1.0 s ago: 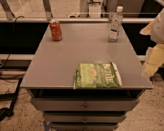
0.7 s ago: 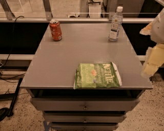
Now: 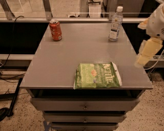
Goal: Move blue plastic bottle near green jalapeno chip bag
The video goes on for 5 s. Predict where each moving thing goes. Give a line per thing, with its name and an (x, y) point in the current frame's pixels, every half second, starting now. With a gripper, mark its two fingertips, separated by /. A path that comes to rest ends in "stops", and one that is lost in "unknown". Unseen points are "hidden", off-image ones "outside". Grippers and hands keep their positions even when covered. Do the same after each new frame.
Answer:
clear plastic water bottle: (116, 25) (116, 25) (116, 25) (116, 25) (115, 25) (114, 24) (114, 24) (110, 25) (105, 32) (98, 39) (96, 44)
robot gripper: (137, 66)/(137, 57) (127, 52)/(128, 44) (120, 41)/(122, 35) (116, 37)/(118, 31) (113, 33)/(116, 28) (111, 30)/(113, 24) (108, 26)/(111, 21) (104, 28)/(107, 22) (98, 36)/(101, 29) (93, 43)/(96, 35) (90, 48)/(94, 40)

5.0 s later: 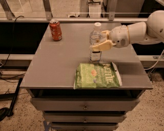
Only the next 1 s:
robot gripper: (90, 48)/(94, 40) (90, 51)/(93, 42) (90, 54)/(93, 41)

